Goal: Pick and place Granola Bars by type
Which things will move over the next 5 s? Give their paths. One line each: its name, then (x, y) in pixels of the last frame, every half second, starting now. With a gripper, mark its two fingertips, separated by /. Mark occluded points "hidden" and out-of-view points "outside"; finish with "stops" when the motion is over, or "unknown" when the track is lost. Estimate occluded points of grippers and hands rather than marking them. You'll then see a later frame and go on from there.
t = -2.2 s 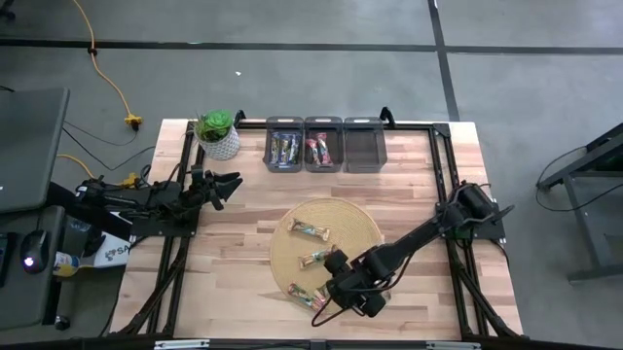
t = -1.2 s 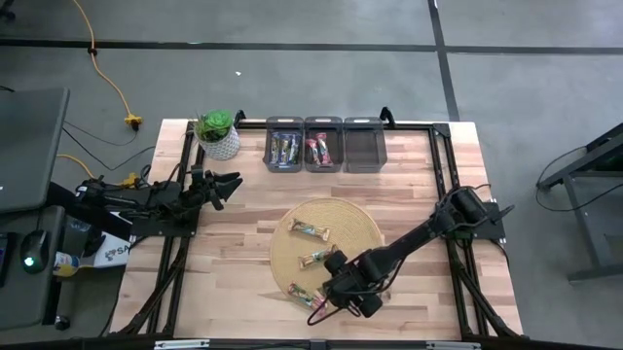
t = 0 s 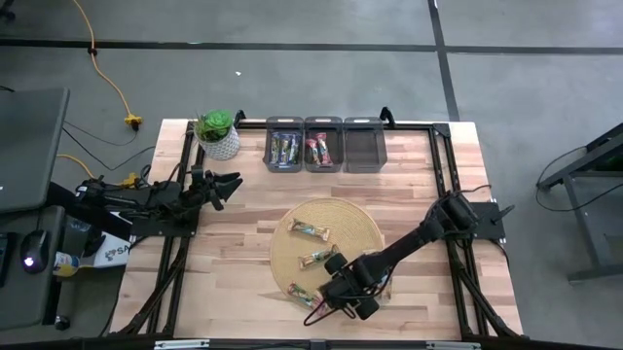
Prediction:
pink granola bar: hidden hidden hidden hidden hidden hidden (283, 205) (296, 161) (314, 106) (323, 129) (328, 143)
robot's right gripper: (348, 296)/(342, 287) (345, 292)/(342, 287) (341, 297)/(339, 293) (338, 307)/(336, 303) (308, 312)/(306, 306) (282, 295)/(279, 289) (275, 242)/(275, 235) (283, 151)/(287, 146) (310, 96)/(315, 94) (312, 111)/(316, 111) (326, 129)/(330, 128)

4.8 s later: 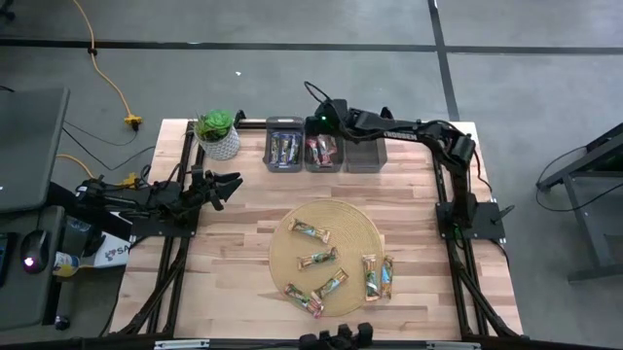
robot's right gripper: (323, 124)/(327, 124) (326, 132)/(332, 131) (307, 126)/(316, 123) (284, 111)/(289, 104) (288, 167)/(286, 153) (293, 251)/(290, 233) (287, 272)/(291, 255) (242, 275)/(247, 257) (290, 288)/(296, 276) (296, 305)/(302, 294) (297, 303)/(302, 288)

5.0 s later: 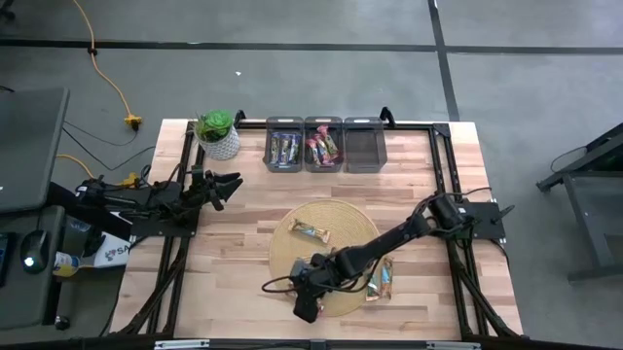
pink and green granola bar: (304, 300) hidden hidden hidden hidden (289, 296) (261, 297) (236, 285) (226, 234) (247, 156) (293, 99)
robot's right gripper: (297, 303)/(302, 288) (300, 306)/(305, 290) (299, 307)/(303, 291) (301, 305)/(304, 293) (300, 304)/(302, 297) (289, 301)/(290, 296) (263, 299)/(263, 293) (234, 292)/(234, 284) (219, 239)/(222, 231) (246, 154)/(251, 148) (289, 96)/(294, 92)

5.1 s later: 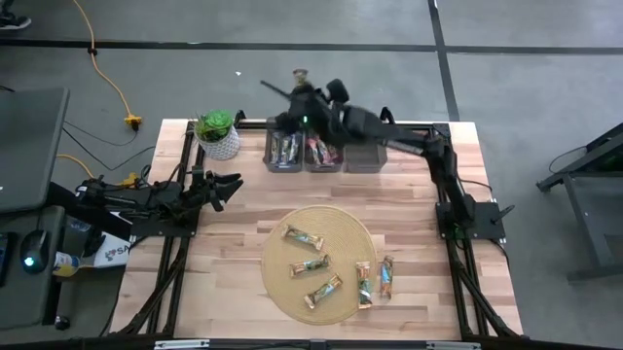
pink and green granola bar: (303, 89) hidden (320, 148) stops
robot's right gripper: (299, 94)/(304, 91) (315, 124)/(319, 122) (322, 146)/(325, 144) (321, 144)/(324, 142) (318, 147)/(324, 142) (312, 135)/(317, 128) (324, 136)/(327, 128) (339, 182)/(339, 174) (356, 238)/(364, 234) (371, 276)/(382, 275) (381, 274)/(392, 271)

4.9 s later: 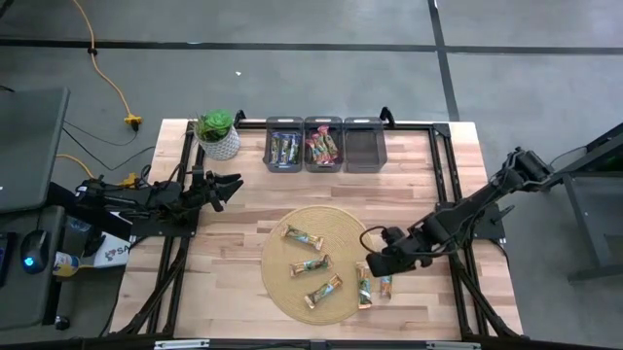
orange and blue granola bar: (386, 277) (386, 277) (386, 277) (386, 277) (387, 277) (388, 278) (386, 278) (377, 273) (348, 239) hidden hidden
robot's right gripper: (379, 275)/(389, 273) (382, 270)/(396, 267) (379, 272)/(394, 269) (382, 275)/(397, 273) (381, 276)/(396, 274) (384, 276)/(393, 275) (381, 274)/(385, 274) (376, 271)/(379, 271) (344, 234)/(346, 234) (322, 197)/(324, 196) (287, 178)/(288, 176)

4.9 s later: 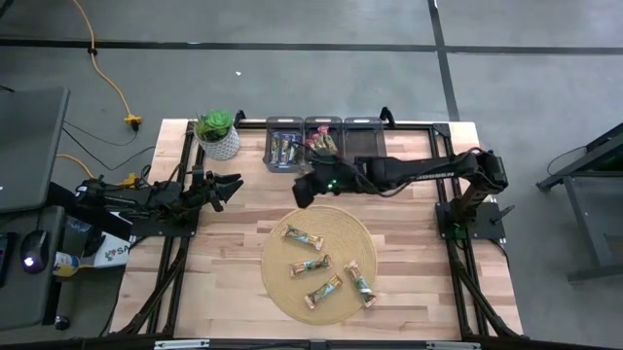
orange and blue granola bar: hidden hidden (300, 126) (325, 132) (349, 139) (365, 145) stops
robot's right gripper: (295, 180)/(297, 179) (274, 155)/(276, 152) (300, 107)/(303, 105) (356, 78)/(359, 77) (362, 112)/(364, 111) (362, 144)/(364, 144) (364, 145)/(369, 144) (358, 139)/(366, 137) (329, 111)/(338, 107) (294, 128)/(301, 119) (293, 204)/(295, 188)

